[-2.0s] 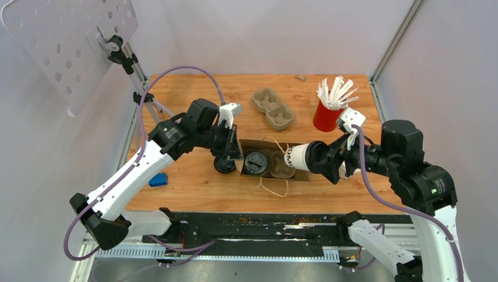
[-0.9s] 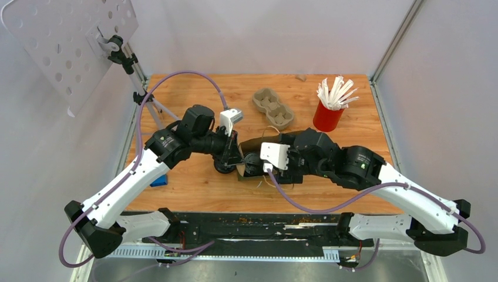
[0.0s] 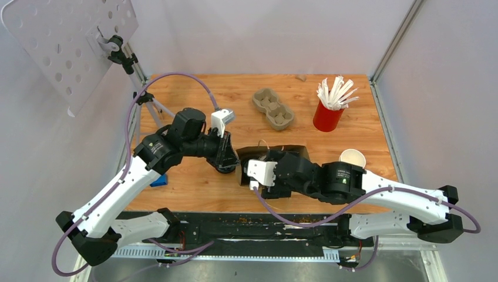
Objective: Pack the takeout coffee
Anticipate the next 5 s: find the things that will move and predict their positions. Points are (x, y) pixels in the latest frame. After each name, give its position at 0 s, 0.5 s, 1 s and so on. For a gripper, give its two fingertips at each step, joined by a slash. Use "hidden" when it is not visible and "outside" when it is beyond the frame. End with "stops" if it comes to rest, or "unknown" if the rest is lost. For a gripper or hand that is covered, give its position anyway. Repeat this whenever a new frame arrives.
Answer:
robot's left gripper: (239, 161)/(240, 162) (242, 157)/(243, 158) (233, 161)/(239, 167) (232, 164)/(236, 168) (234, 169)/(234, 169) (235, 171)/(235, 171) (236, 171)/(236, 171) (237, 174)/(237, 174) (238, 175)/(238, 175) stops
robot's right gripper: (273, 181)/(277, 157) (269, 179)/(275, 156) (266, 178)/(273, 156) (265, 178)/(272, 156) (273, 177)/(278, 154) (277, 174)/(280, 151) stops

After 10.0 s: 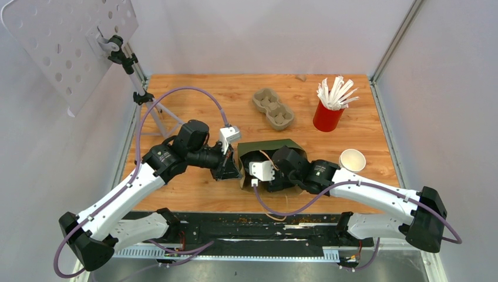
green paper bag: (272, 163) (274, 162) (275, 161) (278, 158) (281, 155) (283, 151) (284, 147) (284, 143) (284, 140) stops
robot's left gripper: (242, 176)/(242, 176) (243, 175)/(243, 175) (247, 171)/(247, 171) (250, 168)/(250, 168) (254, 163)/(254, 163) (255, 151)/(255, 151) (258, 142)/(260, 143) (255, 132)/(260, 134) (245, 128)/(250, 131) (230, 120)/(244, 127) (217, 127)/(237, 136)
robot's right gripper: (280, 175)/(280, 151) (279, 173)/(279, 149) (281, 174)/(281, 151) (282, 172)/(284, 151) (283, 165)/(287, 147) (284, 155)/(290, 137) (277, 145)/(285, 130) (277, 136)/(285, 120) (275, 128)/(285, 113) (284, 111)/(302, 97) (310, 81)/(334, 77)

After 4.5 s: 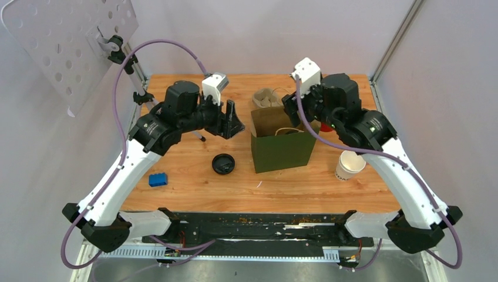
white wrapped straw: hidden hidden hidden hidden hidden hidden hidden hidden (337, 101) (320, 123) (296, 124)
robot's left gripper: (229, 119)/(244, 127) (216, 128)/(236, 137) (211, 139)/(230, 149) (212, 139)/(231, 149) (212, 139)/(232, 149) (212, 139)/(232, 148) (207, 137)/(228, 146) (201, 137)/(223, 145) stops
robot's right gripper: (286, 109)/(304, 95) (313, 81)/(337, 78) (330, 96)/(343, 96) (326, 100)/(335, 100) (326, 102)/(334, 102) (330, 102)/(332, 102) (335, 94)/(336, 94) (355, 85)/(357, 85) (368, 99)/(369, 99) (344, 124)/(345, 124) (317, 115)/(318, 116)

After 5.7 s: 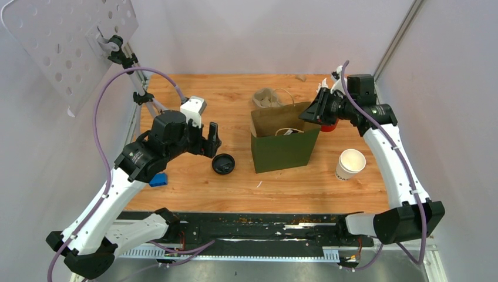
white wrapped straw with bent tip: hidden hidden hidden hidden hidden hidden hidden (337, 94) (344, 96) (334, 96) (302, 108)
robot's right gripper: (300, 116)/(305, 118) (317, 98)/(328, 99) (328, 104)/(335, 105) (324, 107)/(331, 107) (327, 105)/(334, 105) (330, 104)/(334, 104) (334, 101)/(335, 101) (346, 92)/(348, 92) (368, 93)/(369, 93) (353, 102)/(355, 102) (329, 111)/(330, 111)

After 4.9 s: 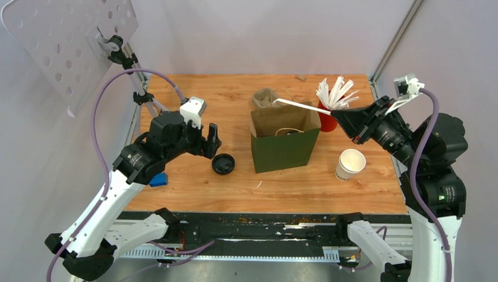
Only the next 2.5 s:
white wrapped straw with bent tip: (303, 106) (288, 121) (283, 121) (295, 126) stops
robot's left gripper: (198, 133)/(220, 142) (197, 134)/(220, 142) (196, 134)/(218, 142) (195, 130)/(218, 139) (197, 116)/(220, 124) (195, 115)/(218, 124)
robot's right gripper: (332, 110)/(333, 109) (315, 116)/(316, 116) (304, 111)/(305, 112) (304, 105)/(323, 106) (325, 113)/(351, 115) (336, 128)/(364, 131)

